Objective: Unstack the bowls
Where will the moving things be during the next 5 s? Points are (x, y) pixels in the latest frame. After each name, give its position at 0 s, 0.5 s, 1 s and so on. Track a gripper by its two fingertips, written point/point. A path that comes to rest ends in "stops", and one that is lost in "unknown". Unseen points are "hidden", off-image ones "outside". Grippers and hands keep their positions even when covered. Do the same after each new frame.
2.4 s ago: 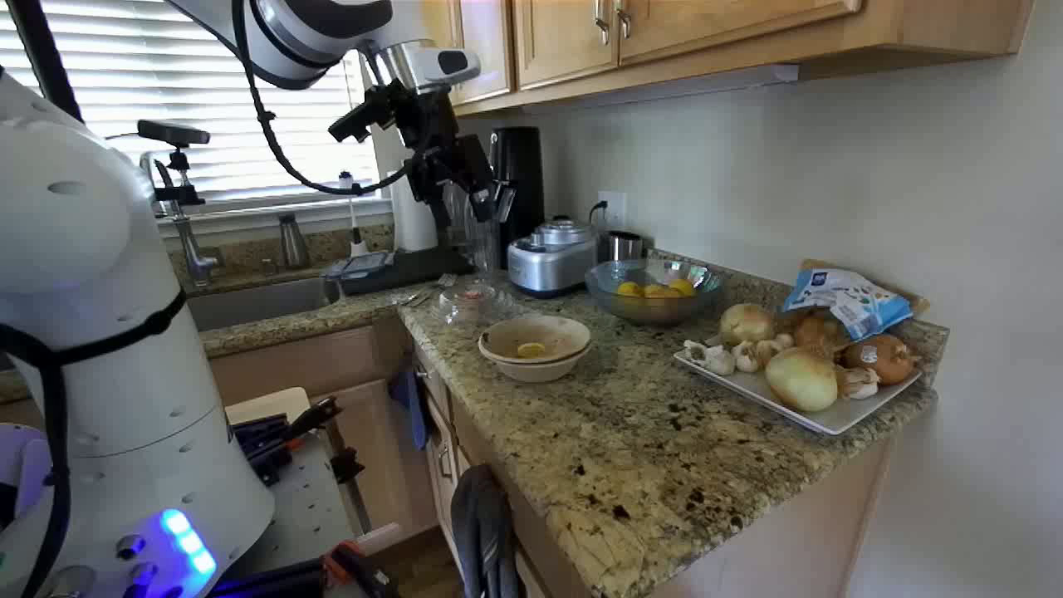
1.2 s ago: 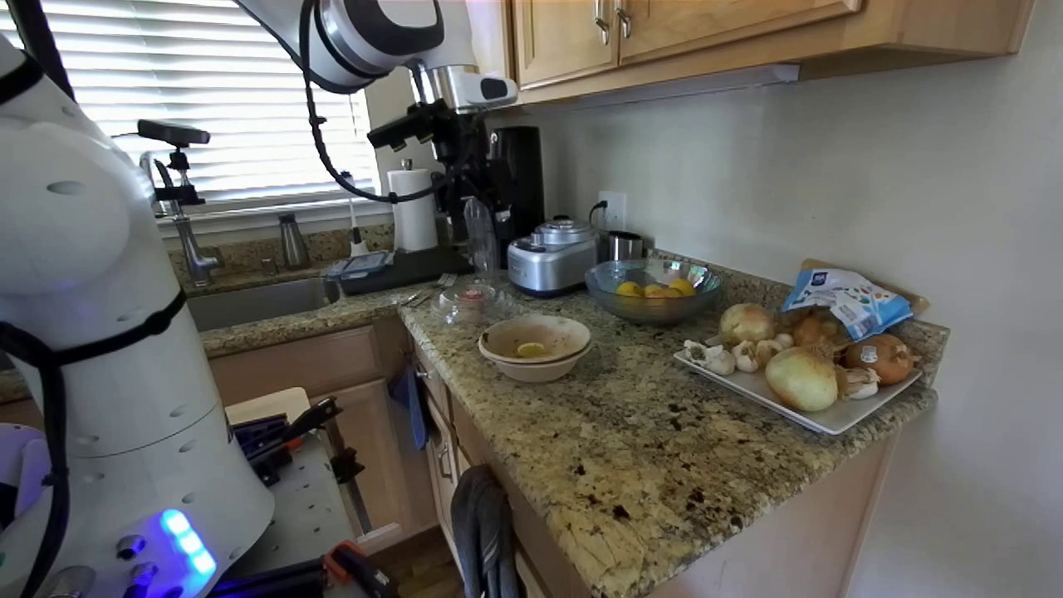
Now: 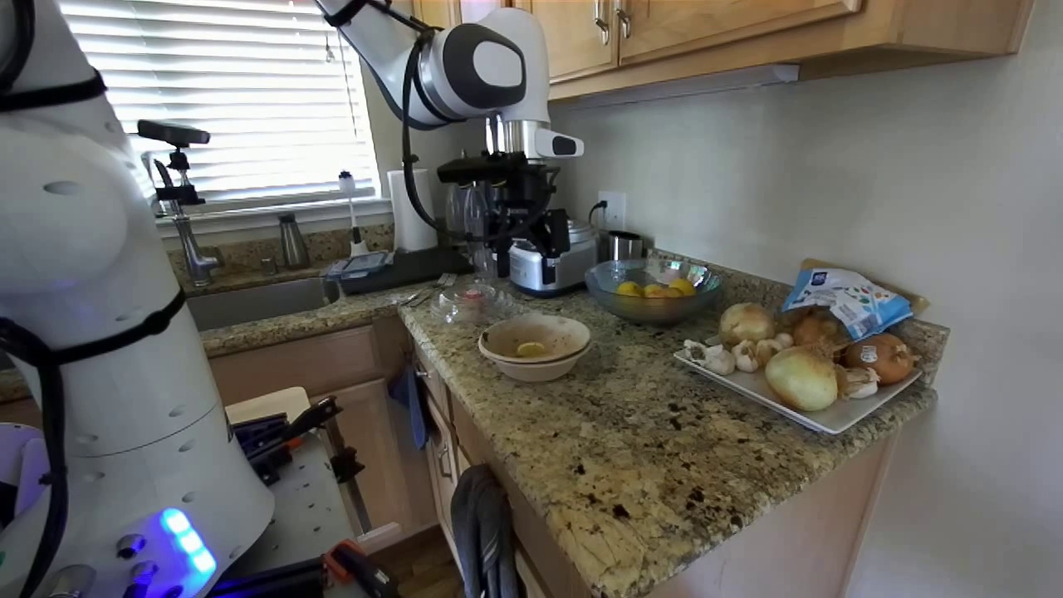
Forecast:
gripper: (549, 282)/(507, 276) (563, 301)/(522, 290) (586, 330)/(548, 311) (590, 333)/(553, 314) (588, 337)/(550, 317) (597, 348)/(557, 329) (593, 350)/(567, 339) (584, 350)/(579, 348) (579, 343)/(576, 342) (580, 323)/(577, 322) (583, 316)/(580, 315)

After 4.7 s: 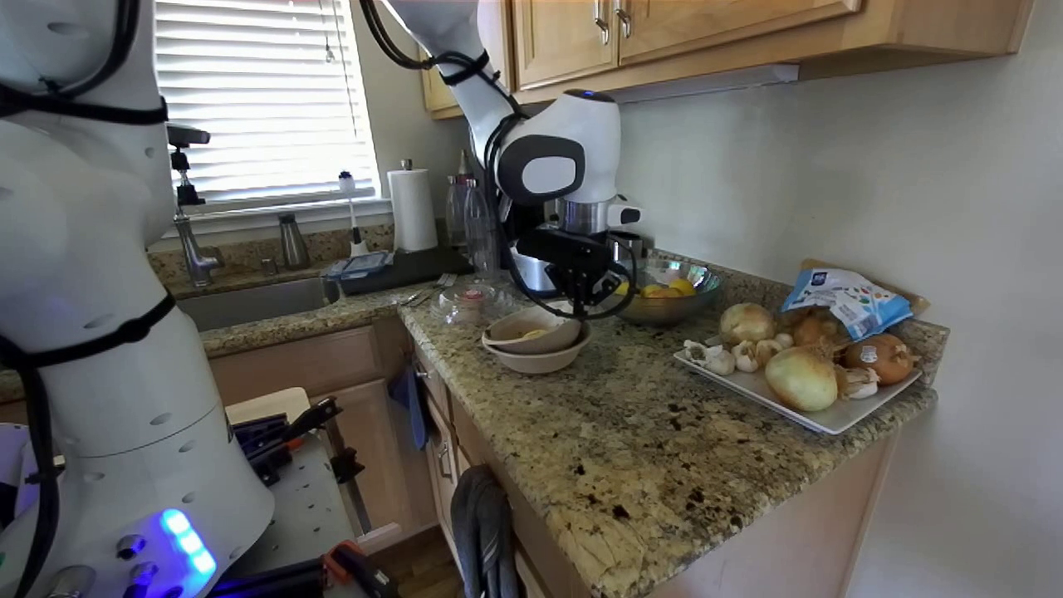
beige bowl with lemon slice: (533, 332) (535, 329) (547, 316) (555, 306) (559, 300) (563, 297) (569, 304) (568, 304) (568, 300) (584, 315) (602, 348)
gripper: (582, 318)/(579, 317) (583, 312)/(581, 311) (586, 282)/(583, 281) (599, 262)/(596, 261) (602, 271)/(599, 269) (619, 262)/(616, 260) (630, 273)/(627, 271) (630, 276)/(628, 275) (630, 276)/(629, 275) (651, 289)/(649, 288) (665, 341)/(664, 340)

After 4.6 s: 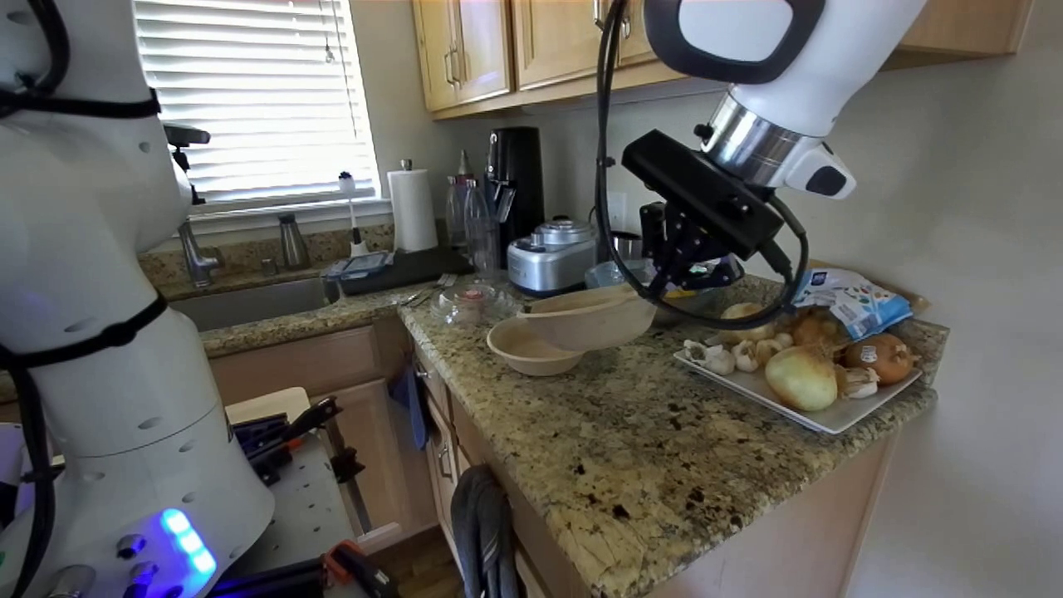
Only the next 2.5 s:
beige bowl with lemon slice: (588, 319) (605, 355) (632, 387) (640, 398) (642, 403) (643, 407)
gripper: (656, 299)/(654, 298) (668, 350)/(667, 348) (697, 386)/(696, 385) (705, 415)/(703, 414) (728, 434)/(706, 412) (777, 429)/(718, 390)

